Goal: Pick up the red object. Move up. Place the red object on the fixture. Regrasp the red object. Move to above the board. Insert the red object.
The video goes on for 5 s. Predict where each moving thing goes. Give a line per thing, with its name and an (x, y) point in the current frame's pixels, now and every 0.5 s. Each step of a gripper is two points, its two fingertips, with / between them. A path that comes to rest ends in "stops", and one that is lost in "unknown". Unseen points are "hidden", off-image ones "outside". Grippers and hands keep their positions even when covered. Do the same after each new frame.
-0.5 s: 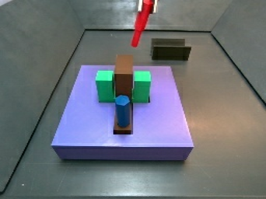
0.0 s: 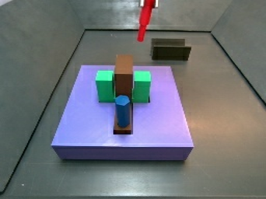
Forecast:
red peg: (145, 16) (147, 11) (149, 7) (148, 11) (148, 20) (148, 32) (147, 38) (146, 42) (143, 44) (136, 42) (132, 43)
gripper: (157, 6)/(139, 5) outside outside (158, 5)/(142, 6) (159, 10)/(144, 12) (158, 23)/(146, 27) (158, 26)/(148, 31) (156, 29)/(148, 34) (152, 29)/(143, 33) (140, 25)/(131, 28) (143, 30)/(134, 34)

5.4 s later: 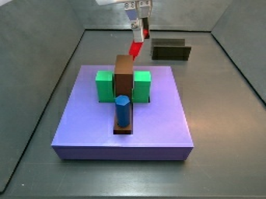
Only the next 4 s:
red peg: (136, 49) (136, 51) (130, 53) (125, 56) (121, 58) (124, 59) (129, 62) (127, 62) (125, 62)
gripper: (146, 37)/(138, 41) (146, 38)/(137, 42) (145, 41)/(137, 45) (137, 46)/(128, 50) (124, 44)/(114, 49) (129, 45)/(119, 50) (137, 49)/(128, 56) (130, 49)/(120, 56) (132, 52)/(123, 60)

